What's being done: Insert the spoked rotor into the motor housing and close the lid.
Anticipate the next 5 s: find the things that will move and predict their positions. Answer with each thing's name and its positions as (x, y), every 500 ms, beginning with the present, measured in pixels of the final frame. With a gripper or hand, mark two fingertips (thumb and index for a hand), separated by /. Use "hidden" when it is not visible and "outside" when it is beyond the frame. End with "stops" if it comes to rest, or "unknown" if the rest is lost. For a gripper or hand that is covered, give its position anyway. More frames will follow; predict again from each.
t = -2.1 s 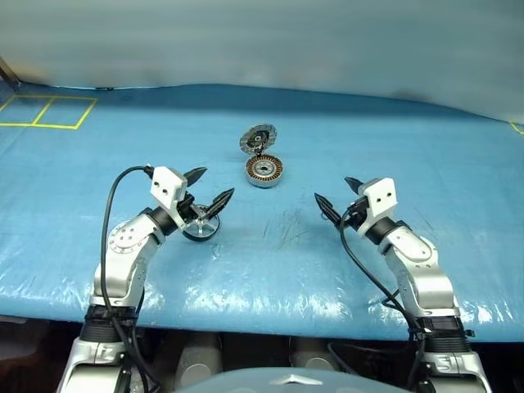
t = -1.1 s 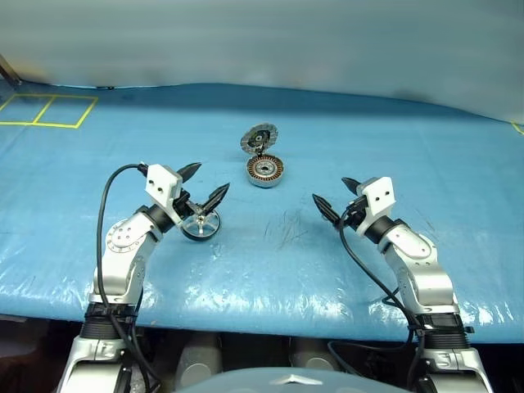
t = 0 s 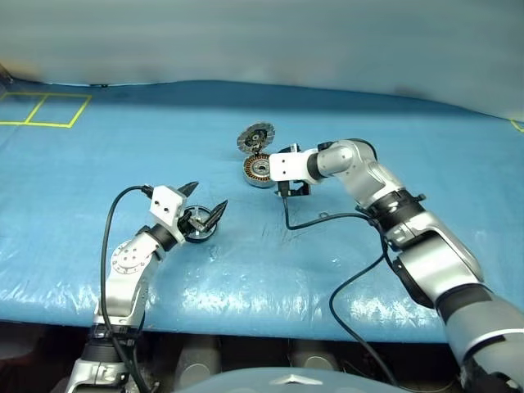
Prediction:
motor housing with copper coils: (261, 170) (260, 170) (260, 170) (259, 170) (258, 170) (259, 169) (260, 168) (262, 167) (270, 173) (277, 202) (281, 224)
round finned motor lid: (256, 138) (254, 138) (254, 138) (253, 138) (251, 138) (253, 139) (255, 141) (258, 144) (267, 150) (278, 179) (286, 198)
left gripper: (199, 182)/(228, 200) (184, 196)/(215, 212) (178, 199)/(211, 215) (174, 203)/(208, 218) (174, 207)/(208, 222) (174, 208)/(207, 224) (174, 209)/(208, 224) (174, 210)/(209, 224) (178, 209)/(212, 223) (191, 207)/(222, 223) (200, 204)/(230, 222)
right gripper: (273, 180)/(276, 153) (264, 183)/(267, 159) (263, 182)/(265, 161) (262, 181)/(263, 162) (261, 181)/(263, 163) (261, 182)/(262, 165) (262, 181)/(263, 165) (262, 181)/(264, 165) (268, 188)/(273, 170) (272, 218)/(288, 195) (273, 240)/(293, 219)

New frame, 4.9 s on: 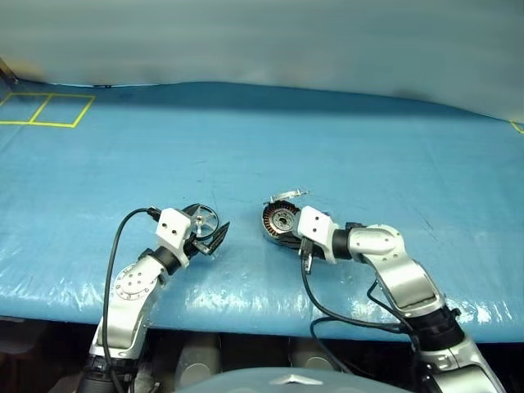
motor housing with copper coils: (282, 222) (276, 229) (272, 230) (274, 229) (257, 214) (243, 205) (242, 205) (241, 206) (241, 207) (249, 213) (265, 226)
round finned motor lid: (287, 196) (279, 202) (270, 202) (266, 202) (248, 190) (233, 183) (232, 184) (232, 185) (232, 185) (243, 191) (265, 202)
left gripper: (200, 204)/(230, 222) (202, 204)/(231, 223) (206, 203)/(234, 224) (210, 204)/(236, 227) (215, 203)/(240, 228) (219, 205)/(243, 230) (215, 210)/(239, 235) (209, 217)/(235, 240) (207, 218)/(234, 240) (209, 217)/(236, 240) (224, 213)/(248, 239)
right gripper: (274, 237)/(294, 217) (265, 245)/(280, 225) (269, 240)/(277, 226) (300, 229)/(309, 219) (310, 224)/(321, 216) (297, 224)/(305, 209) (268, 226)/(268, 205) (248, 225)/(241, 211) (249, 224)/(240, 208) (258, 228)/(249, 211) (274, 241)/(266, 225)
human hand: outside outside (432, 338)/(425, 325) (326, 244)/(314, 233) (278, 188)/(269, 178) (375, 228)/(372, 215) (514, 318)/(510, 304) (508, 324)/(504, 317) outside outside outside

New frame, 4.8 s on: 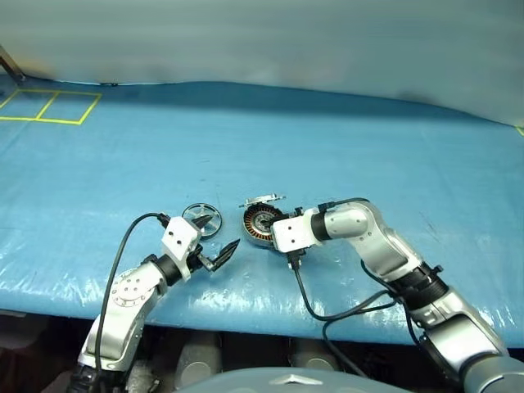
round finned motor lid: (263, 200) (268, 205) (269, 205) (269, 205) (269, 199) (266, 189) (265, 191) (261, 193) (258, 194) stops
left gripper: (214, 215)/(240, 239) (239, 209)/(261, 238) (246, 178)/(271, 205) (256, 172)/(278, 204) (256, 165)/(276, 201) (249, 151)/(273, 183) (256, 149)/(281, 180) (258, 153)/(284, 184) (233, 162)/(257, 197) (220, 174)/(243, 208) (213, 186)/(238, 218)
right gripper: (273, 239)/(265, 223) (275, 243)/(267, 227) (275, 245)/(267, 229) (275, 245)/(267, 229) (275, 245)/(267, 229) (274, 245)/(267, 230) (274, 247)/(267, 232) (275, 246)/(271, 230) (285, 234)/(293, 212) (296, 227)/(310, 208) (307, 223)/(322, 212)

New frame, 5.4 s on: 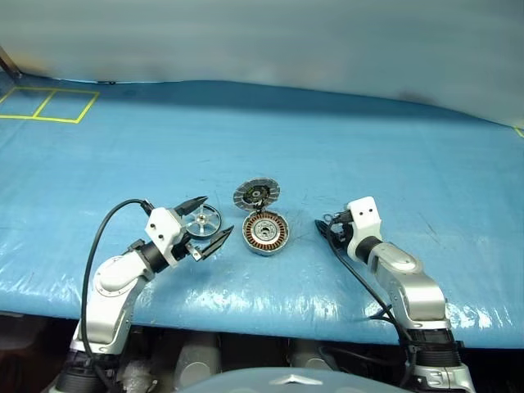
small metal washer: (327, 218) (320, 217) (286, 218) (263, 230) stops
left gripper: (208, 196)/(234, 226) (214, 203)/(239, 232) (224, 218)/(245, 252) (229, 223)/(249, 257) (229, 224)/(249, 257) (229, 224)/(249, 258) (228, 227)/(248, 260) stops
right gripper: (315, 220)/(332, 216) (317, 218)/(321, 215) (283, 220)/(286, 215) (260, 232)/(264, 224) (258, 233)/(266, 223) (256, 234)/(267, 222) (255, 223)/(262, 214) (257, 225)/(262, 218) (258, 226)/(262, 222) (263, 229)/(266, 225) (268, 229)/(270, 224)

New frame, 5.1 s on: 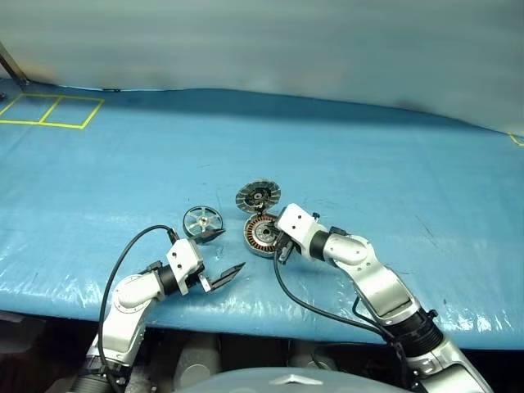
left gripper: (226, 230)/(246, 263) (226, 230)/(245, 263) (226, 230)/(246, 263) (225, 231)/(245, 264) (227, 233)/(246, 265) (227, 232)/(247, 265) (227, 232)/(247, 265) (225, 231)/(245, 263) (214, 214)/(233, 246) (197, 203)/(202, 229) (200, 209)/(196, 226)

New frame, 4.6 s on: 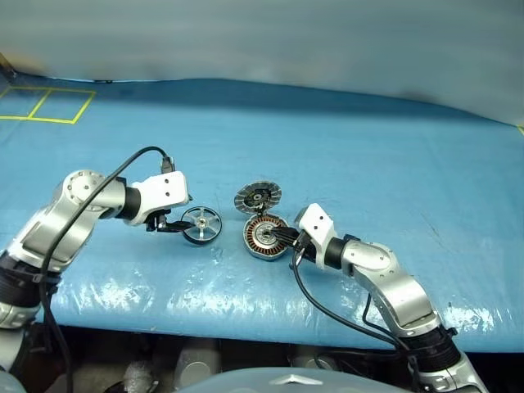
spoked rotor: (201, 225) (199, 226) (197, 229) (197, 231) (197, 237) (215, 236) (244, 231) (251, 230) (258, 229) (260, 229) (263, 226)
left gripper: (193, 201)/(196, 225) (201, 211)/(196, 227) (199, 222)/(192, 238) (198, 224)/(192, 238) (197, 231)/(193, 247) (212, 226)/(209, 248) (240, 221)/(236, 242) (248, 220)/(244, 241) (255, 219)/(251, 239) (256, 218)/(253, 239) (260, 214)/(256, 235)
right gripper: (269, 233)/(273, 228) (275, 233)/(278, 228) (276, 235)/(279, 231) (275, 235)/(278, 231) (279, 230)/(282, 227) (284, 235)/(286, 232) (288, 245)/(289, 241) (289, 248)/(291, 245) (291, 252)/(293, 249) stops

